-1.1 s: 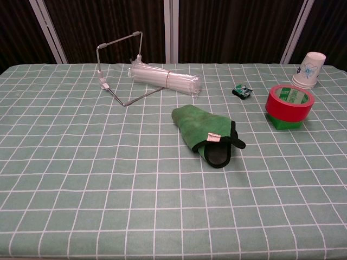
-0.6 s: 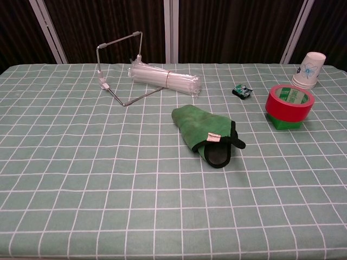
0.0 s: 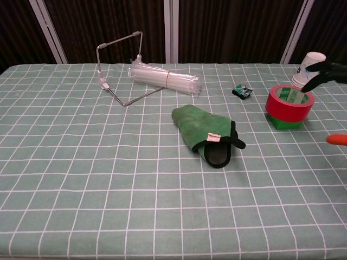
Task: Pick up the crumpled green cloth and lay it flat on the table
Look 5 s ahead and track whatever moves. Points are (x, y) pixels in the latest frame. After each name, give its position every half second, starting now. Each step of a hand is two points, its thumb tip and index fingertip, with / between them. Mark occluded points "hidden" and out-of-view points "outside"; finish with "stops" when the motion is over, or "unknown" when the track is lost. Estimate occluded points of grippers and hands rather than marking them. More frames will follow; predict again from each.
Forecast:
green cloth with black trim: (207, 133) (207, 133) (203, 132) (202, 131) (188, 119) (155, 93) (140, 75) (126, 74) (116, 75) (114, 75) (114, 74)
left robot hand: outside outside outside outside outside (10, 82)/(16, 42) (46, 88)/(50, 60) (81, 98)/(82, 82) (83, 108)/(83, 93) (75, 119)/(75, 98) (72, 113)/(67, 100)
right robot hand: (326, 139)/(302, 91) (239, 145)/(221, 112) (209, 136)/(196, 113) (199, 131)/(195, 119) (184, 93)/(186, 82) (154, 24)/(158, 16) (128, 3)/(130, 0) (106, 8)/(106, 2) (95, 9)/(96, 2) (97, 5)/(98, 0) (101, 4)/(103, 0)

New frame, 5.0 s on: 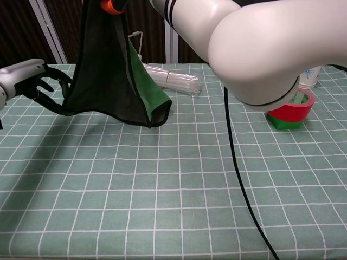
green cloth with black trim: (114, 74) (115, 66) (116, 54) (116, 58) (119, 88) (126, 118) (135, 140) (144, 152) (147, 168) stops
left robot hand: (72, 113)/(67, 100) (52, 79)/(48, 72) (38, 37)/(36, 30) (36, 26)/(29, 20) (37, 67)/(20, 63) (45, 109)/(31, 106) (51, 145)/(48, 134) (57, 165)/(77, 127) (51, 168)/(78, 127) (47, 154)/(72, 113) outside
right robot hand: (101, 4)/(103, 0) (111, 5)/(112, 0) outside outside (170, 62)/(173, 54) (180, 108)/(184, 99) (190, 149)/(190, 139) (202, 176)/(197, 168) (215, 204)/(203, 190) (224, 211)/(191, 144) (318, 118)/(314, 53)

